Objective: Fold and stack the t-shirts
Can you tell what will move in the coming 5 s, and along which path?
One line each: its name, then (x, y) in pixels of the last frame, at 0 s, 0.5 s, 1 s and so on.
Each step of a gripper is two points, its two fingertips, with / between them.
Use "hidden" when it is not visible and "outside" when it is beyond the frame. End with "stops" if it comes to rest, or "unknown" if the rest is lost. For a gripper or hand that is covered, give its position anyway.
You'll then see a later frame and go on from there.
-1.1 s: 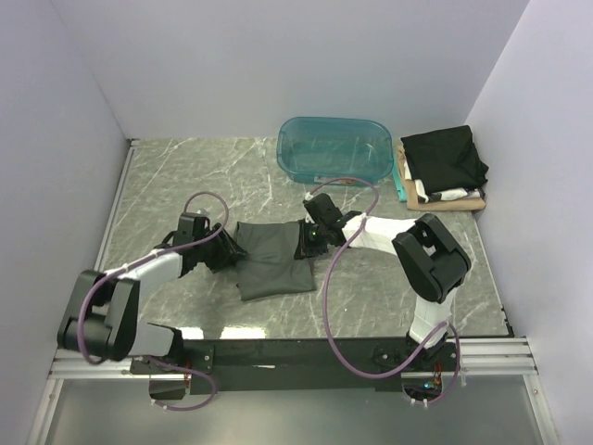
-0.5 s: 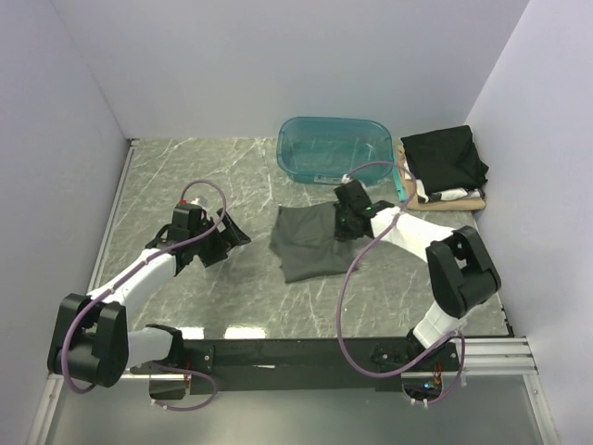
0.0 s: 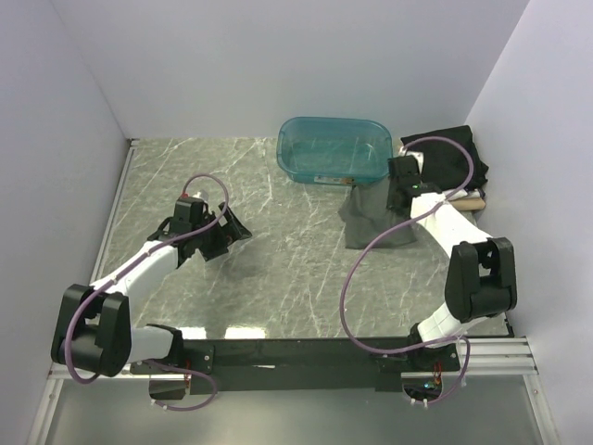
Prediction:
dark gray folded t-shirt: (378, 215) (408, 190) (420, 170) (434, 156) (437, 164) (437, 166) (435, 164) (433, 167) (433, 167) (432, 170) (432, 173)
robot's left gripper: (228, 249)/(250, 234) (226, 247)/(249, 232) (227, 247)/(250, 232) (229, 248)/(252, 232) (231, 245)/(253, 230) (233, 245)/(255, 229) (234, 240)/(256, 225) (233, 232)/(255, 219) stops
robot's right gripper: (399, 207)/(399, 207) (425, 173)/(425, 173) (439, 148)/(440, 148) (459, 139)/(460, 139) (462, 165)/(462, 166) (457, 160)/(474, 168) (450, 153)/(469, 164) (433, 186)/(444, 195) (439, 188)/(439, 188) (439, 198)/(439, 198) (430, 194)/(442, 203)

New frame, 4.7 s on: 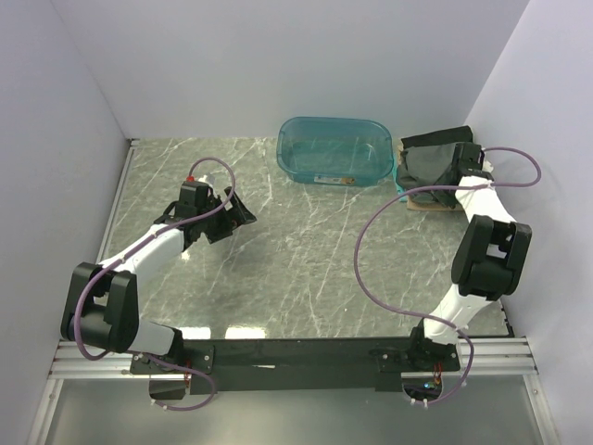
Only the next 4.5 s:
robot's left gripper: (232, 232)/(255, 219) (230, 233)/(253, 220) (228, 233)/(251, 219) (226, 233)/(249, 219) (225, 232)/(248, 218) (225, 231)/(248, 217) (226, 230)/(249, 215) (226, 224)/(249, 209) (222, 217)/(244, 202) (200, 218)/(221, 200)
robot's right gripper: (437, 199)/(439, 201) (418, 171)/(434, 177) (406, 148)/(422, 149) (408, 154)/(411, 155) (414, 141)/(414, 141) (407, 134)/(407, 134) (392, 140)/(412, 143) (446, 117)/(470, 130) (435, 149)/(458, 162) (423, 174)/(447, 190)

